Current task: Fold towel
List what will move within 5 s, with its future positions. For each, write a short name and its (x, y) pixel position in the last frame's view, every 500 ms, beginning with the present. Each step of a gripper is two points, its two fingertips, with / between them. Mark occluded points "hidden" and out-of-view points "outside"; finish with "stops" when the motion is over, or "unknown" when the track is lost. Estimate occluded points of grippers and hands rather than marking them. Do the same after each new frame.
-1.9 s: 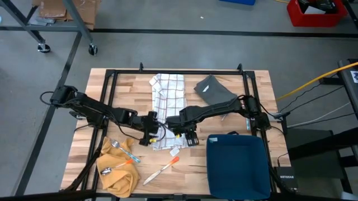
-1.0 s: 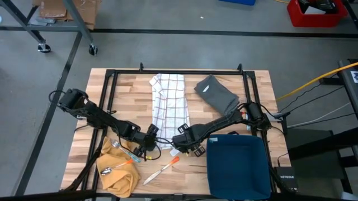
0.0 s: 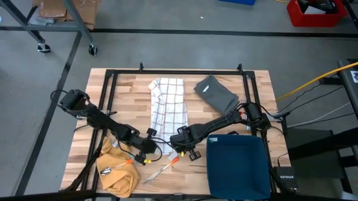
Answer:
white checkered towel: (168, 117) (164, 117) (161, 115) (161, 110) (162, 108) (162, 107) (162, 105) (162, 104) (162, 104) (163, 105) (162, 117)
robot's left gripper: (156, 149)/(156, 149) (154, 154)/(154, 154) (152, 132)/(152, 132) (150, 116)/(150, 116) (149, 108)/(150, 112) (146, 95)/(150, 99) (149, 102)/(151, 107) (149, 125)/(148, 131) (146, 122)/(146, 127) (148, 124)/(148, 126) (147, 138)/(147, 139)
robot's right gripper: (186, 147)/(186, 147) (186, 151)/(186, 151) (180, 126)/(180, 126) (180, 114)/(180, 114) (179, 108)/(179, 104) (180, 109)/(179, 102) (179, 118)/(178, 111) (174, 130)/(173, 123) (175, 130)/(173, 123) (175, 132)/(174, 128) (180, 142)/(180, 141)

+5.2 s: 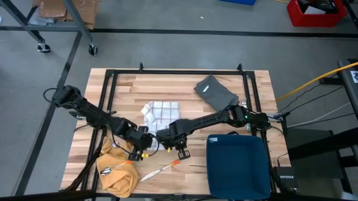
white checkered towel: (161, 125) (156, 144) (155, 141) (156, 136) (156, 133) (156, 132) (157, 132) (161, 121) (168, 113) (174, 111) (173, 110)
robot's left gripper: (145, 149)/(145, 149) (142, 166)/(142, 166) (139, 145)/(139, 145) (138, 127)/(138, 128) (137, 119)/(137, 123) (141, 118)/(141, 123) (143, 128)/(143, 133) (142, 130)/(142, 135) (143, 130)/(142, 135) (145, 121)/(146, 126) (148, 105)/(149, 110)
robot's right gripper: (181, 149)/(181, 148) (181, 157)/(181, 157) (175, 137)/(175, 136) (169, 123)/(169, 122) (169, 119)/(168, 113) (168, 129)/(167, 123) (157, 133)/(155, 127) (162, 125)/(163, 119) (180, 115)/(182, 110) (176, 114)/(179, 109) (175, 100)/(177, 95)

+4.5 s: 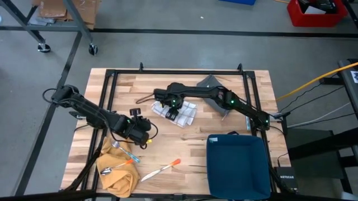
robot's left gripper: (145, 121)/(146, 126) (148, 105)/(149, 110) (148, 95)/(149, 100) (152, 91)/(153, 96) (155, 95)/(155, 99) (155, 100)/(157, 103) (157, 101)/(159, 104) (158, 102)/(159, 106) (157, 106)/(158, 109) (162, 110)/(163, 111) (169, 107)/(169, 107)
robot's right gripper: (176, 114)/(179, 109) (175, 100)/(177, 95) (189, 89)/(192, 83) (205, 84)/(209, 78) (205, 95)/(209, 90) (194, 108)/(198, 105) (192, 111)/(196, 108) (190, 114)/(195, 113) (185, 118)/(190, 117) (185, 116)/(187, 116) (187, 111)/(187, 111)

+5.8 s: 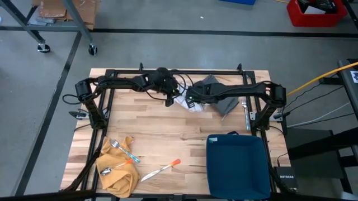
white checkered towel: (188, 97) (187, 101) (186, 105) (186, 106) (188, 108) (184, 110) (178, 110) stops
robot's left gripper: (181, 94)/(181, 94) (175, 100)/(175, 100) (174, 98)/(174, 99) (172, 91)/(173, 96) (178, 111)/(178, 115) (168, 118)/(168, 120) (166, 116)/(166, 117) (163, 112)/(163, 113) (142, 100)/(142, 101) (133, 110)/(133, 111) (148, 107)/(148, 107)
robot's right gripper: (198, 97)/(199, 97) (198, 102)/(199, 101) (196, 109)/(198, 108) (195, 111)/(199, 109) (192, 115)/(196, 113) (193, 116)/(197, 114) (192, 111)/(196, 109) (190, 110)/(193, 107) (200, 103)/(203, 99) (211, 108)/(214, 104) (202, 110)/(205, 107)

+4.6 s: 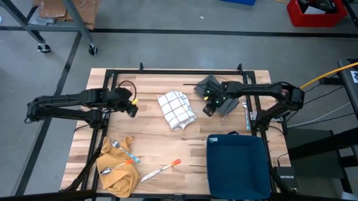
white checkered towel: (177, 110) (177, 110) (177, 110) (177, 110) (177, 110) (177, 110) (178, 110) (179, 109) (180, 108) (190, 104) (202, 100)
robot's left gripper: (137, 108)/(137, 108) (148, 108)/(149, 108) (160, 113)/(161, 114) (160, 112)/(163, 113) (158, 108)/(163, 109) (162, 109)/(167, 109) (164, 108)/(168, 108) (169, 107)/(171, 107) (179, 106)/(179, 106) (185, 102)/(186, 102) (198, 100)/(198, 101)
robot's right gripper: (208, 110)/(211, 107) (201, 109)/(204, 106) (198, 107)/(201, 104) (198, 107)/(201, 104) (193, 105)/(197, 102) (193, 108)/(196, 106) (187, 110)/(190, 109) (183, 110)/(185, 109) (180, 107)/(180, 107) (188, 101)/(188, 101) (202, 95)/(202, 95)

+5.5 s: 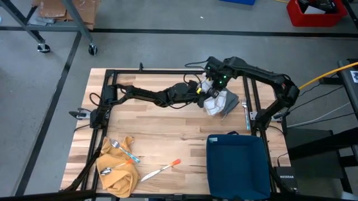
white checkered towel: (214, 96) (219, 96) (224, 96) (225, 96) (224, 97) (222, 97) (220, 97) (217, 96) stops
robot's left gripper: (212, 96)/(212, 96) (219, 95)/(219, 96) (226, 94)/(226, 94) (225, 97)/(225, 97) (216, 101)/(217, 101) (210, 100)/(212, 101) (208, 94)/(211, 95) (206, 95)/(208, 96) (203, 95)/(205, 96) (203, 93)/(205, 95) (199, 91)/(201, 93)
robot's right gripper: (216, 89)/(216, 89) (224, 87)/(224, 87) (227, 89)/(227, 89) (230, 89)/(230, 89) (225, 92)/(225, 92) (226, 92)/(228, 90) (226, 85)/(228, 82) (219, 90)/(221, 87) (222, 97)/(224, 94) stops

